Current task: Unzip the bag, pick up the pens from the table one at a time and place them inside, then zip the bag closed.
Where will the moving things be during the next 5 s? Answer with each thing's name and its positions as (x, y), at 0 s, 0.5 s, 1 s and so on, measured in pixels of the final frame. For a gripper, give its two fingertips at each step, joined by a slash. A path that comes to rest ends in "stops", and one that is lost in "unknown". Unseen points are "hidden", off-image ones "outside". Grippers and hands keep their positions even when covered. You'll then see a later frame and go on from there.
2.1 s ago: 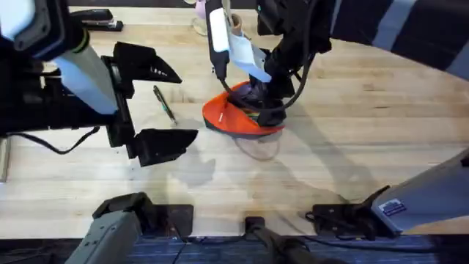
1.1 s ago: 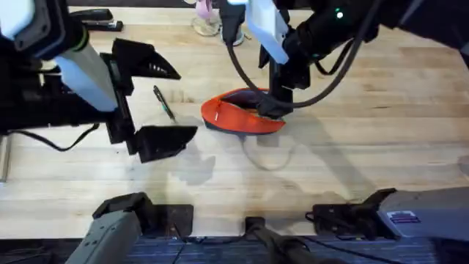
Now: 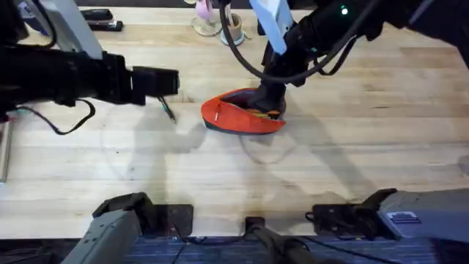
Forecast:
black pen with teal accents: (165, 104) (165, 104) (165, 104) (165, 104) (165, 104) (164, 104) (162, 100) (166, 76) (195, 47) (243, 45) (259, 69)
robot's left gripper: (138, 74)/(175, 79) (140, 88)/(171, 75) (142, 102)/(169, 83) (141, 103)/(170, 85) (153, 109)/(181, 95) (158, 105)/(169, 100) (163, 102)/(163, 101) (159, 75)/(159, 75) (198, 29)/(198, 29) (244, 48)/(244, 48) (256, 72)/(256, 72)
robot's right gripper: (248, 98)/(259, 63) (248, 98)/(259, 63) (248, 98)/(259, 63) (248, 98)/(259, 63) (248, 98)/(259, 63) (246, 94)/(258, 59) (246, 94)/(259, 60) (265, 99)/(280, 58) (281, 107)/(298, 61) (293, 117)/(311, 69) (294, 119)/(312, 70)

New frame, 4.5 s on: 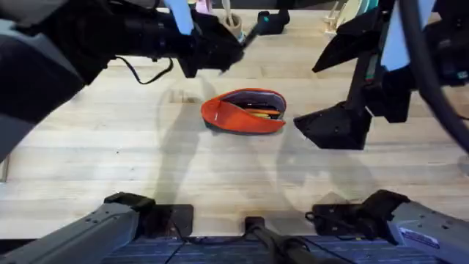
black pen with teal accents: (243, 45) (259, 69) (262, 89) (253, 98) (251, 104) (251, 108) stops
robot's left gripper: (244, 48)/(244, 48) (256, 72)/(256, 72) (263, 92)/(263, 92) (248, 100)/(249, 102) (242, 88)/(249, 117) (235, 70)/(244, 104) (192, 47)/(211, 82) (177, 62)/(198, 93) (173, 64)/(188, 101) (184, 78)/(192, 116) (191, 87)/(196, 121)
robot's right gripper: (293, 117)/(311, 69) (294, 119)/(312, 70) (294, 119)/(312, 70) (294, 119)/(312, 71) (294, 119)/(312, 70) (295, 117)/(314, 69) (293, 114)/(316, 71) (288, 112)/(314, 73) (286, 112)/(312, 75) (275, 107)/(303, 75) (256, 91)/(290, 72)

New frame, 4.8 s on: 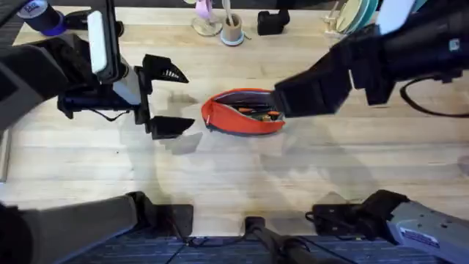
robot's left gripper: (189, 83)/(195, 118) (192, 92)/(197, 123) stops
robot's right gripper: (267, 94)/(300, 73) (242, 97)/(282, 77) (206, 97)/(254, 85) (200, 99)/(248, 97) (194, 102)/(239, 100) (188, 107)/(230, 107) (185, 112)/(224, 111) (192, 103)/(220, 103) (212, 98)/(213, 98) (216, 100)/(217, 100) (220, 100)/(220, 100)

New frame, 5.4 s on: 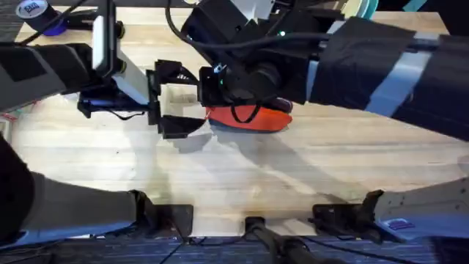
robot's left gripper: (201, 85)/(206, 118) (213, 80)/(217, 114) (220, 94)/(221, 107) (220, 100)/(220, 100) (221, 100)/(221, 100) (222, 100)/(222, 101) (222, 100)/(222, 100) (224, 101)/(224, 101) (220, 103)/(220, 103) (219, 102)/(219, 102) (218, 86)/(222, 118)
robot's right gripper: (211, 95)/(211, 95) (210, 95)/(210, 95) (210, 95)/(210, 95) (214, 90)/(214, 90) (233, 87)/(233, 87) (270, 85)/(270, 85) (289, 86)/(289, 86) (294, 91)/(294, 91) (340, 93)/(340, 93) (316, 67)/(356, 72) (315, 62)/(358, 65)

